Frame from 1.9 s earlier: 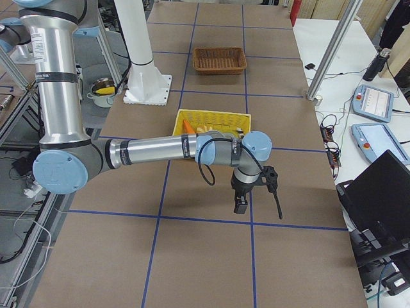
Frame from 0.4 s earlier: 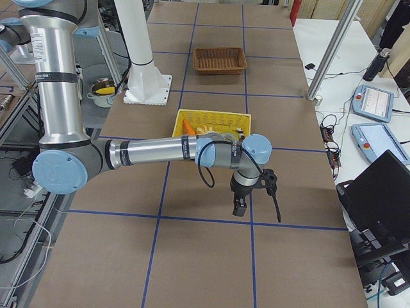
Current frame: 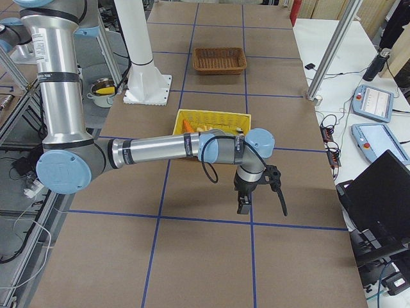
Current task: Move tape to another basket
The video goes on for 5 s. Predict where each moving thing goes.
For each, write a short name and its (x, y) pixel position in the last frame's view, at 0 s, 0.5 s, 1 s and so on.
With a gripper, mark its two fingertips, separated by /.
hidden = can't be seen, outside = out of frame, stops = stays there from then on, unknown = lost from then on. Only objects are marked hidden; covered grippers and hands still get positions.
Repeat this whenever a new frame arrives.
yellow tape roll: hidden hidden hidden (227, 142) (227, 142) (227, 142) (227, 142) (230, 132) (236, 112) (241, 93) (239, 71)
right gripper: (243, 214)/(243, 209) (247, 191)/(246, 186) (251, 168)/(249, 164) (254, 146)/(251, 143) (247, 148)/(242, 144) (241, 149)/(237, 145) (237, 151)/(233, 146) (238, 141)/(234, 137) (242, 122)/(239, 118) (247, 103)/(244, 100) (243, 78)/(241, 75)

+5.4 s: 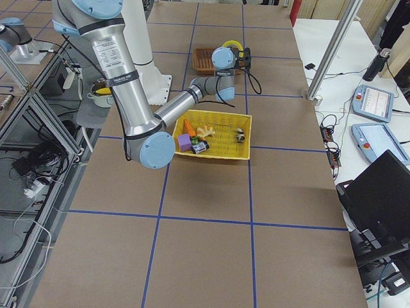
yellow tape roll: (233, 51) (221, 40) (214, 34) (212, 33) (210, 32) (208, 31) (206, 31) (209, 32) (218, 34) (225, 36) (229, 39)
right gripper: (235, 54)/(234, 51) (220, 44)/(220, 40) (213, 38)/(213, 34) (211, 36)/(211, 32) (210, 35)/(210, 30) (209, 33)/(209, 28) (209, 35)/(208, 29) (219, 48)/(219, 42) (239, 71)/(238, 65) (259, 93)/(257, 88) (277, 116)/(276, 111)
left gripper: outside (231, 16)/(230, 12) (221, 21)/(220, 16) (217, 21)/(217, 16) (214, 21)/(215, 16) (211, 21)/(212, 15) (209, 22)/(209, 18) (212, 25)/(212, 22) (221, 28)/(221, 26) (227, 33)/(227, 30) (230, 39)/(230, 36)

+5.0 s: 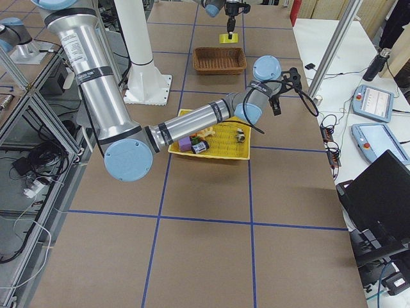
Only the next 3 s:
yellow tape roll: (229, 38) (225, 47) (221, 56) (218, 62) stops
right gripper: (277, 116)/(276, 111) (273, 129)/(273, 125) (268, 143)/(270, 138) (262, 154)/(266, 150) (256, 164)/(260, 160) (252, 186)/(255, 182) (248, 208)/(250, 204)
left gripper: (230, 38)/(230, 36) (226, 47)/(226, 44) (221, 55)/(221, 53) (220, 57)/(220, 54) (224, 47)/(224, 43) outside outside

